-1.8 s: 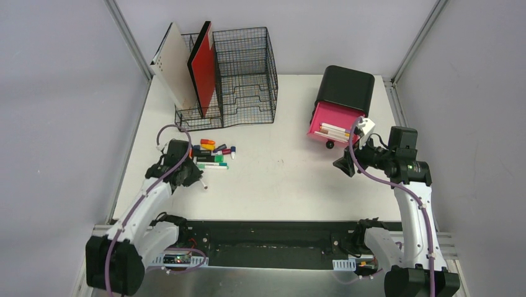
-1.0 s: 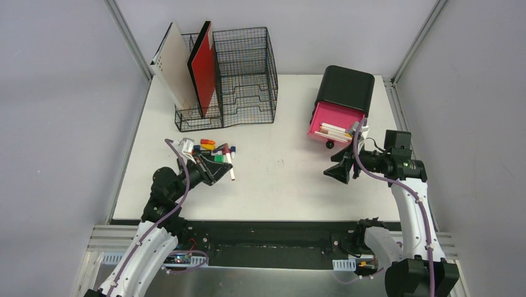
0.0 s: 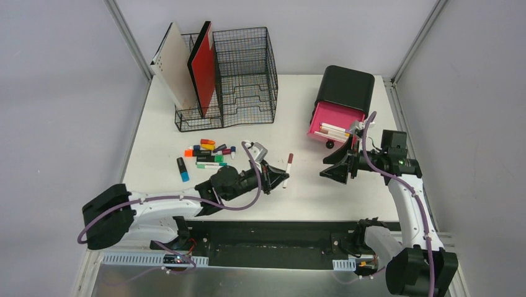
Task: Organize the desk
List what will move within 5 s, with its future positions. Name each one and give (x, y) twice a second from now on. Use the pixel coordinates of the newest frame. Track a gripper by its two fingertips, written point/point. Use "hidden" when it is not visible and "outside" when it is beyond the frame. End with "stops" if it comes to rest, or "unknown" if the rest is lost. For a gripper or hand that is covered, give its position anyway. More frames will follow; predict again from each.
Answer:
white marker with brown cap: (288, 171) (312, 170) (322, 172) (325, 171) (326, 172) (327, 174) (336, 161) (344, 137) (343, 118) (338, 122) (335, 126)
robot's left gripper: (288, 172)/(288, 173) (312, 172)/(312, 173) (323, 174)/(323, 174) (320, 171)/(327, 178) (271, 160)/(291, 177) (220, 162)/(244, 167) (217, 167)/(241, 169) stops
robot's right gripper: (320, 172)/(323, 161) (320, 170)/(322, 159) (320, 169)/(322, 160) (321, 165)/(321, 164) (322, 169)/(322, 168) (323, 169)/(323, 168) (329, 165)/(330, 164) (346, 126)/(347, 125) (336, 114)/(337, 113) (337, 116)/(346, 106) (331, 128)/(342, 118)

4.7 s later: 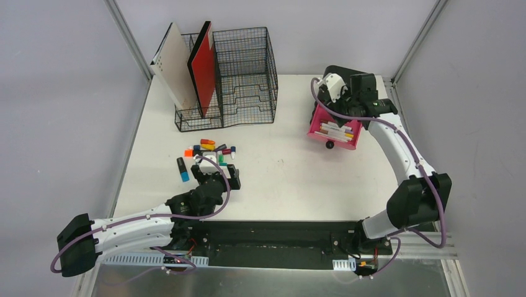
robot's left gripper: (213, 168)/(237, 169) (213, 168)/(237, 169) (213, 169)/(237, 170) (204, 168)/(223, 164) (213, 163)/(219, 160) (214, 169)/(221, 166) (213, 167)/(220, 162) (210, 169)/(218, 163) (210, 170)/(218, 165) (209, 163)/(218, 156) (209, 167)/(219, 160)
robot's right gripper: (334, 117)/(344, 107) (327, 144)/(338, 133) (328, 163)/(338, 151) (329, 166)/(339, 153) stops

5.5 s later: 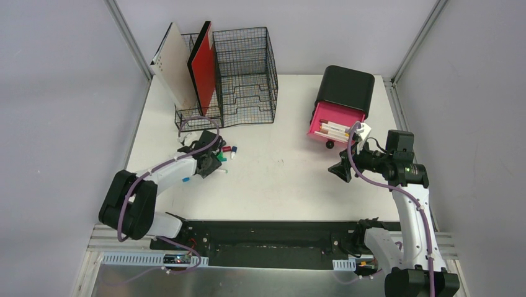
white marker with light green cap: (213, 168) (212, 174) (216, 180) (229, 176) (260, 174) (291, 174) (313, 173) (319, 173) (321, 174) stops
robot's left gripper: (209, 171)/(215, 166) (211, 174)/(213, 173) (213, 183)/(214, 183) (228, 180)/(229, 180) (259, 176)/(260, 177) (295, 175)/(296, 176) (313, 174)/(314, 175) (319, 174)/(320, 174) (318, 172)/(324, 178) (286, 164)/(304, 182) (239, 159)/(262, 170)
robot's right gripper: (329, 168)/(339, 154) (329, 168)/(339, 154) (329, 168)/(339, 154) (325, 171)/(333, 156) (321, 174)/(326, 161) (319, 174)/(322, 161) (319, 173)/(322, 161) (319, 170)/(321, 162) (319, 167)/(319, 167) stops

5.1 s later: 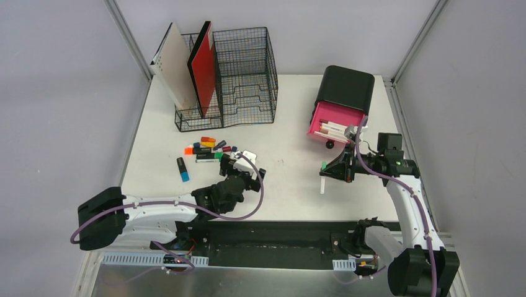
white marker with light green cap: (323, 177) (330, 171) (347, 125) (344, 116) (341, 117) (337, 119) stops
robot's left gripper: (236, 158)/(260, 169) (236, 159)/(259, 169) (234, 159)/(258, 167) (234, 159)/(258, 168) (234, 158)/(258, 167) (233, 158)/(258, 167) (230, 159)/(255, 166) (218, 161)/(240, 158) (206, 167)/(222, 159) (205, 169)/(215, 159) (206, 168)/(215, 159)
robot's right gripper: (320, 171)/(320, 171) (327, 165)/(327, 165) (343, 119)/(344, 118) (340, 109)/(341, 109) (335, 110)/(340, 101) (325, 126)/(340, 108) (324, 168)/(336, 149) stops

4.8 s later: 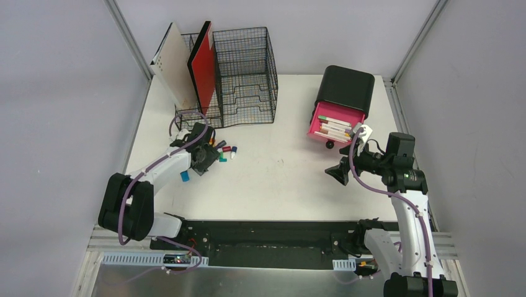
white marker with teal cap: (211, 160) (211, 160) (212, 159) (212, 159) (213, 164) (210, 169) (206, 178) (239, 171) (273, 163) (304, 155) (314, 157)
robot's left gripper: (206, 168)/(215, 159) (207, 168)/(216, 159) (207, 167)/(216, 158) (204, 165)/(214, 155) (208, 165)/(215, 158) (207, 170)/(210, 168) (206, 178)/(207, 176) (222, 169)/(223, 168) (264, 162)/(265, 162) (305, 154)/(306, 155) (317, 157)/(318, 158)
robot's right gripper: (326, 169)/(339, 151) (326, 169)/(339, 151) (326, 170)/(339, 151) (325, 170)/(338, 151) (325, 170)/(338, 151) (325, 170)/(338, 151) (325, 170)/(337, 151) (321, 174)/(331, 155) (318, 176)/(321, 158) (316, 174)/(318, 158) (315, 169)/(320, 156)

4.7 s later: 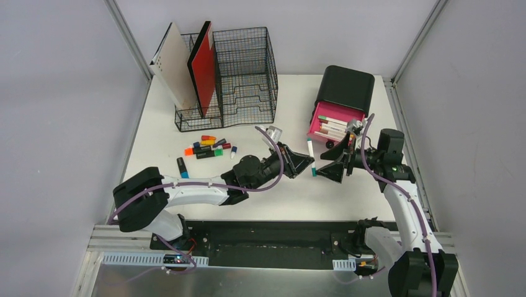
white marker with teal cap: (311, 157) (316, 157) (317, 158) (323, 162) (333, 141) (337, 118) (338, 116) (339, 120) stops
robot's left gripper: (312, 157)/(313, 157) (318, 158)/(320, 159) (313, 156)/(324, 163) (264, 153)/(282, 168) (225, 170)/(248, 181) (222, 169)/(245, 177) (220, 168)/(242, 176) (218, 169)/(241, 176) (218, 165)/(240, 169) (219, 167)/(241, 168) (233, 172)/(253, 179)
robot's right gripper: (315, 171)/(320, 156) (315, 166)/(317, 160) (316, 166)/(316, 165) (321, 169)/(322, 168) (337, 155)/(338, 154) (347, 120)/(348, 119) (344, 118)/(354, 106) (335, 130)/(352, 113) (328, 163)/(341, 148) stops

